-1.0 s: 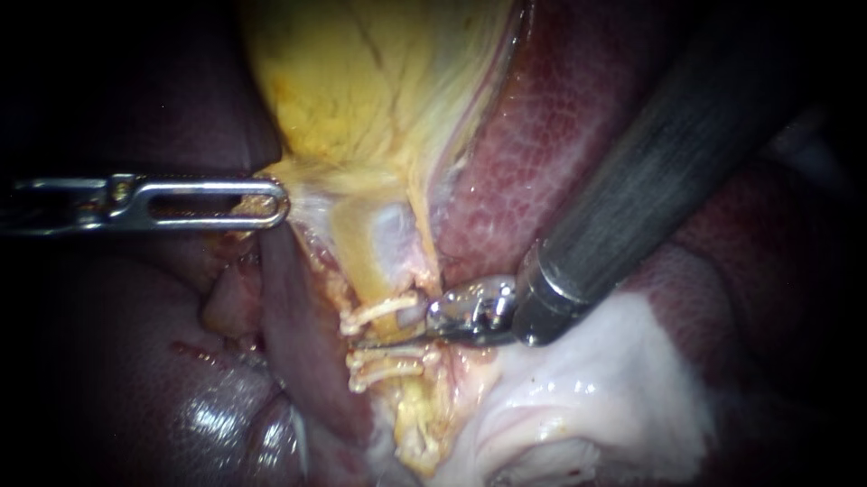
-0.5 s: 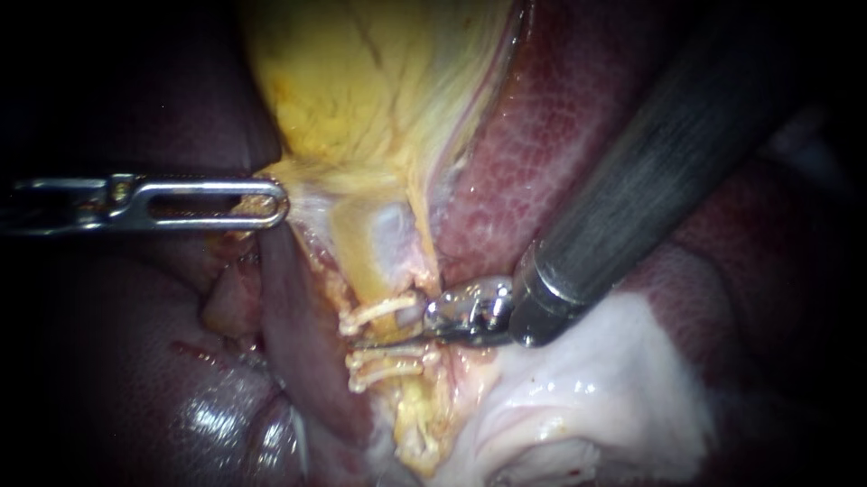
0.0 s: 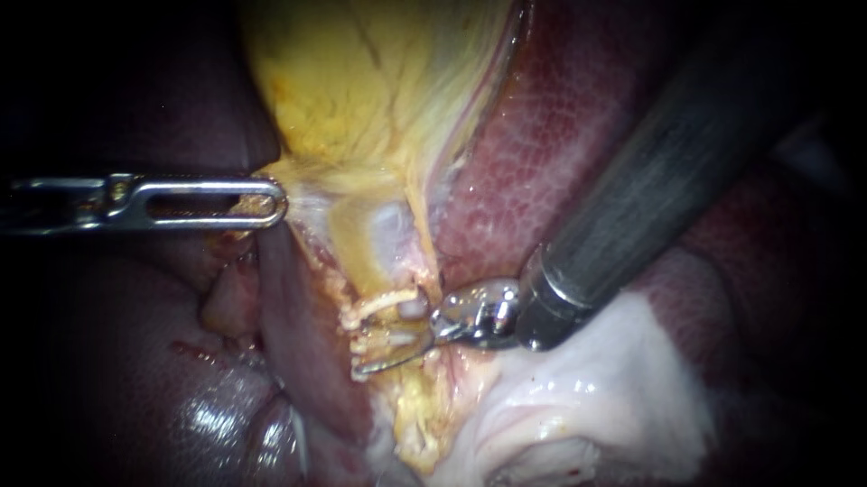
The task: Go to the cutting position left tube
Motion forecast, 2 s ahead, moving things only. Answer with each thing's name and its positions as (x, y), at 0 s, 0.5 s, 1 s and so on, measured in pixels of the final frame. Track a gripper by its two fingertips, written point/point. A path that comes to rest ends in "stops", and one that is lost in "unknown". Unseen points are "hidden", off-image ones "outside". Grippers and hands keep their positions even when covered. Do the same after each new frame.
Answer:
right gripper: (354, 375)/(362, 331) (374, 383)/(375, 333) (394, 372)/(393, 319) (384, 354)/(392, 301) (365, 367)/(376, 316)

